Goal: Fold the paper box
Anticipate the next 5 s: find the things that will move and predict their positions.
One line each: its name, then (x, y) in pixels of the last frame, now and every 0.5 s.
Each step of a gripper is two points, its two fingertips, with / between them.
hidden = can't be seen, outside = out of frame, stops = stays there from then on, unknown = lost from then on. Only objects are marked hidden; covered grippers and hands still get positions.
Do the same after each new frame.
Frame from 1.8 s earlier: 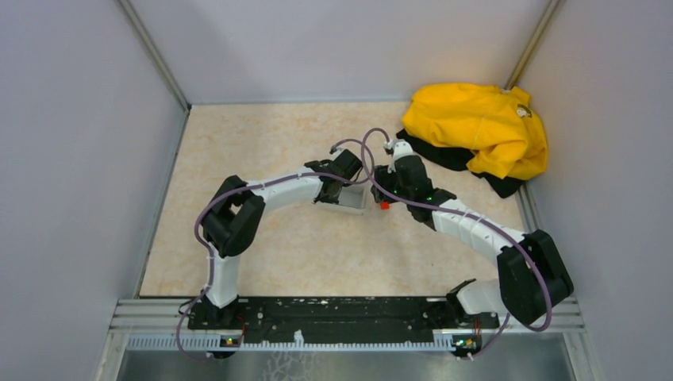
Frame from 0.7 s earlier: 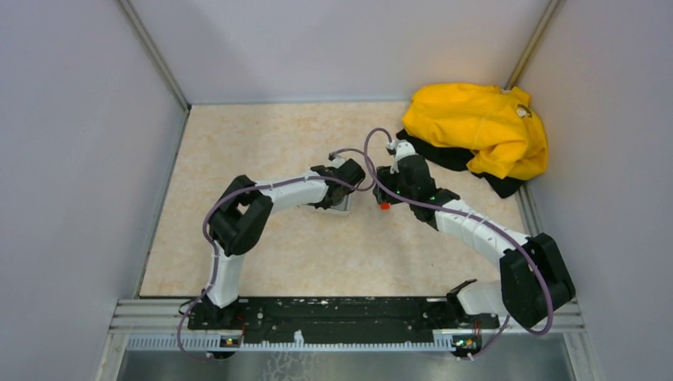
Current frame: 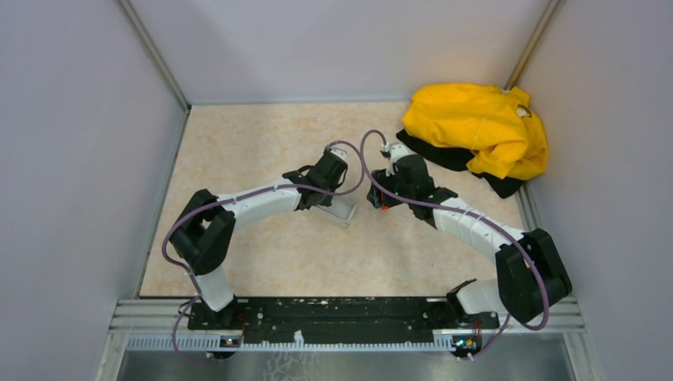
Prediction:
grey paper box: (329, 207) (329, 207) (329, 207) (329, 207) (329, 207) (329, 207) (329, 207) (329, 207) (329, 207) (330, 196) (331, 191)
robot's left gripper: (317, 192)/(325, 195) (323, 184)/(334, 188) (281, 154)/(299, 154) (265, 172)/(284, 169) (278, 189)/(296, 186) (276, 187)/(295, 185) (274, 203)/(292, 200) stops
robot's right gripper: (369, 195)/(382, 192) (359, 197)/(368, 194) (347, 194)/(355, 189) (338, 199)/(346, 192) (339, 198)/(347, 192) (335, 191)/(343, 185) (337, 193)/(345, 185) (340, 196)/(345, 189) (341, 201)/(344, 198) (347, 196)/(347, 195) (344, 198)/(357, 198)

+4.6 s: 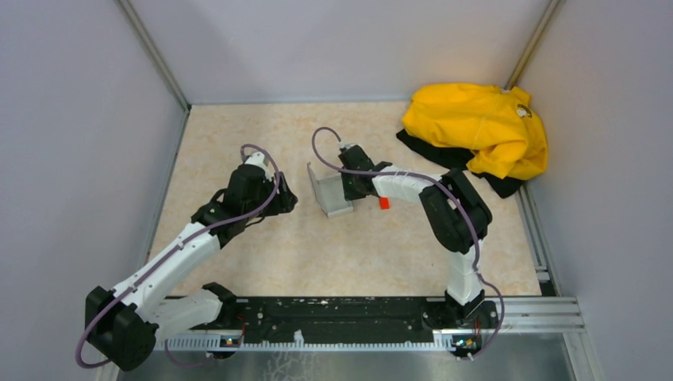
grey paper box: (330, 192) (331, 191) (330, 190) (329, 190) (322, 187) (319, 184) (324, 182) stops
robot's left gripper: (277, 200)/(295, 198) (277, 200)/(296, 198) (277, 198)/(296, 196) (275, 198)/(294, 196) (275, 198)/(293, 196) (275, 198)/(294, 196) (276, 196)/(295, 194) (276, 198)/(296, 196) (288, 201)/(306, 198) stops
robot's right gripper: (348, 197)/(348, 197) (341, 191)/(354, 188) (338, 172)/(344, 163) (331, 180)/(335, 172) (328, 184)/(330, 179) (332, 179)/(333, 178) (350, 179)/(352, 177) (347, 185)/(354, 181) (342, 187)/(352, 183) (345, 187)/(355, 185) (343, 195)/(352, 193)

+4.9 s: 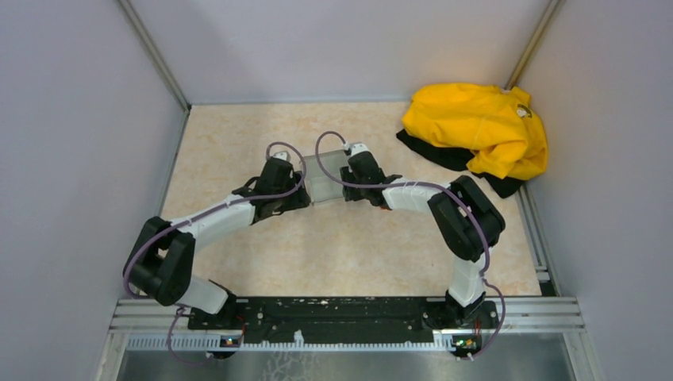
grey paper box: (326, 178) (322, 194) (322, 194) (322, 194) (322, 194) (321, 195) stops
robot's left gripper: (291, 202)/(308, 199) (294, 190)/(306, 188) (281, 189)/(297, 186) (291, 208)/(303, 206) (297, 210)/(306, 208) (298, 204)/(305, 204) (299, 204)/(302, 204) (299, 204)/(302, 204) (299, 205)/(300, 205) stops
robot's right gripper: (344, 192)/(353, 190) (341, 204)/(350, 201) (341, 200)/(350, 198) (343, 200)/(352, 198) (353, 201)/(362, 199) (352, 201)/(361, 198) (351, 200)/(360, 198) (351, 202)/(360, 200) (352, 202)/(360, 199) (357, 199)/(366, 197) (363, 196)/(372, 194)

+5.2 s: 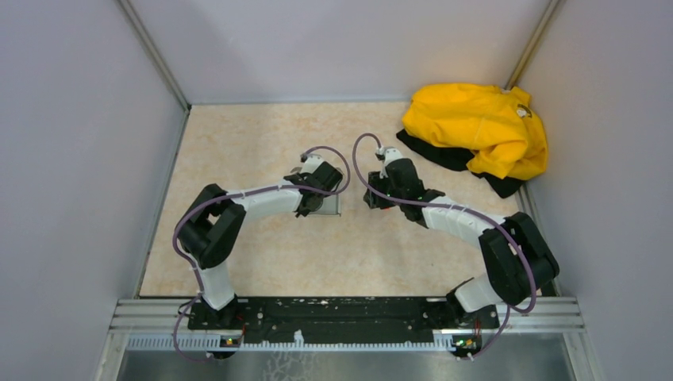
small red block: (384, 201) hidden hidden (386, 202) (382, 200) hidden (324, 199) (318, 205) stops
robot's left gripper: (297, 200)/(300, 201) (301, 200)/(314, 201) (302, 194)/(319, 196) (284, 187)/(302, 186) (271, 184)/(289, 181) (269, 187)/(287, 183) (268, 190)/(287, 186) (267, 192)/(286, 188) (269, 176)/(295, 170) (282, 189)/(307, 182) (292, 194)/(316, 189)
robot's right gripper: (366, 197)/(375, 195) (379, 200)/(393, 197) (380, 202)/(392, 200) (382, 198)/(390, 196) (367, 191)/(373, 188) (330, 186)/(336, 183) (316, 194)/(324, 189) (316, 197)/(342, 182) (347, 178)/(379, 166) (347, 197)/(376, 184) (363, 222)/(391, 210)

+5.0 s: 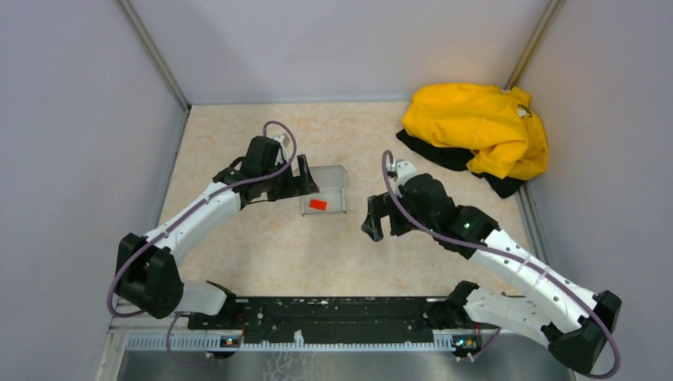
robot's left gripper: (292, 194)/(317, 189) (290, 193)/(315, 190) (287, 198)/(312, 196) (285, 211)/(308, 207) (287, 196)/(312, 193) (279, 178)/(302, 180) (277, 164)/(300, 172) (285, 165)/(300, 173) stops
robot's right gripper: (363, 227)/(391, 215) (345, 212)/(373, 200) (339, 201)/(367, 188) (336, 191)/(364, 178) (350, 154)/(372, 144) (355, 161)/(366, 151) (345, 173)/(352, 162) (343, 176)/(347, 169) (339, 174)/(342, 170) stops

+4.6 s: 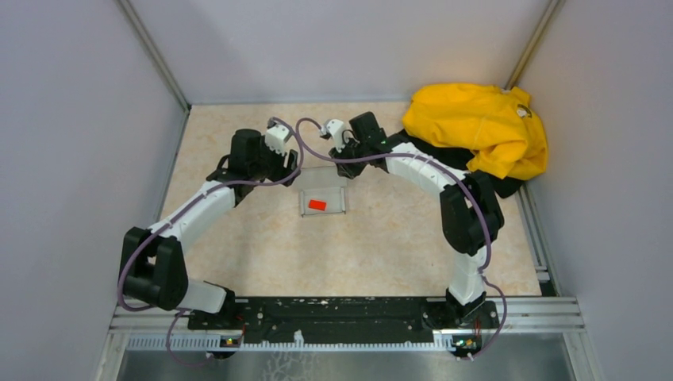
small red block: (318, 205) (318, 205) (318, 205) (318, 205) (318, 205) (317, 205) (316, 204) (315, 202) (312, 197) (318, 192) (324, 188)
robot's left gripper: (282, 161)/(299, 170) (284, 165)/(299, 173) (286, 169)/(299, 176) (289, 172)/(298, 177) (290, 172)/(297, 176) (292, 171)/(298, 175) (295, 172)/(297, 173) (296, 170)/(297, 171) (297, 169)/(298, 170) (307, 169)/(307, 169) (312, 169)/(313, 169)

